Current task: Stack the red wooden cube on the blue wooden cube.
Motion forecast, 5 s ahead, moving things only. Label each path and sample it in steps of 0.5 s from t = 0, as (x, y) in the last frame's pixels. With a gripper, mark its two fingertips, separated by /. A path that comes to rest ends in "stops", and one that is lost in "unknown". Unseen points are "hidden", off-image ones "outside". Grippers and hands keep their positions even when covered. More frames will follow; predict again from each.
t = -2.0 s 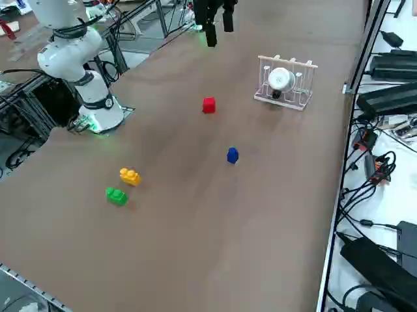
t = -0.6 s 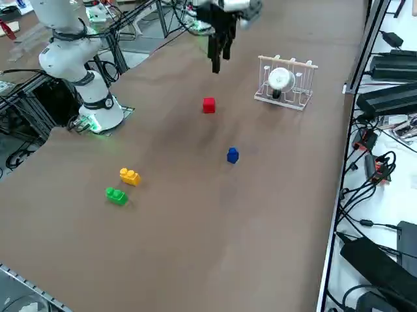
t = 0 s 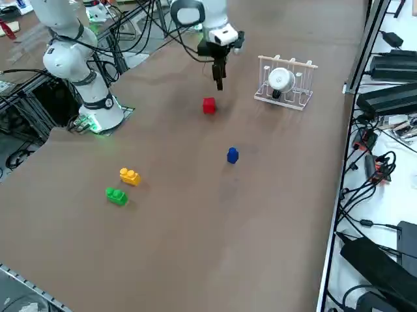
red wooden cube: (209, 105) (209, 105) (209, 105) (209, 105) (209, 105) (216, 105) (222, 105) (224, 110) (224, 124) (227, 133) (230, 139)
gripper: (220, 90)/(224, 78) (213, 101)/(216, 89) (210, 105)/(212, 93) (206, 109)/(209, 97) (208, 113)/(210, 101) (213, 113)/(215, 103) (223, 114)/(226, 103) (224, 122)/(228, 110) (222, 132)/(229, 120) (224, 146)/(231, 134) (227, 148)/(235, 135)

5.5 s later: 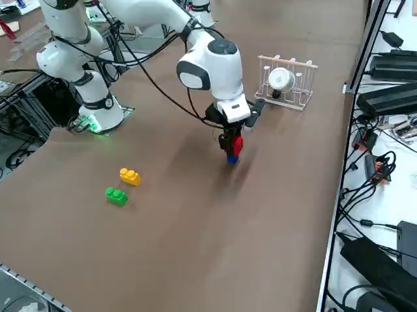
gripper: (230, 154)/(238, 141) (231, 155)/(238, 142) (231, 155)/(238, 142) (229, 154)/(236, 141) (227, 154)/(234, 141) (228, 154)/(235, 141) (228, 154)/(235, 141) (227, 155)/(235, 140) (227, 155)/(236, 138) (231, 152)/(240, 135) (223, 134)/(233, 116)

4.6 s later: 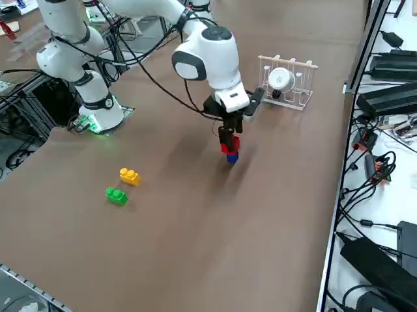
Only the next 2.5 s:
gripper: (230, 150)/(240, 133) (219, 124)/(230, 107) (201, 71)/(214, 56) (196, 48)/(211, 33) (197, 49)/(212, 34) (200, 44)/(217, 29)

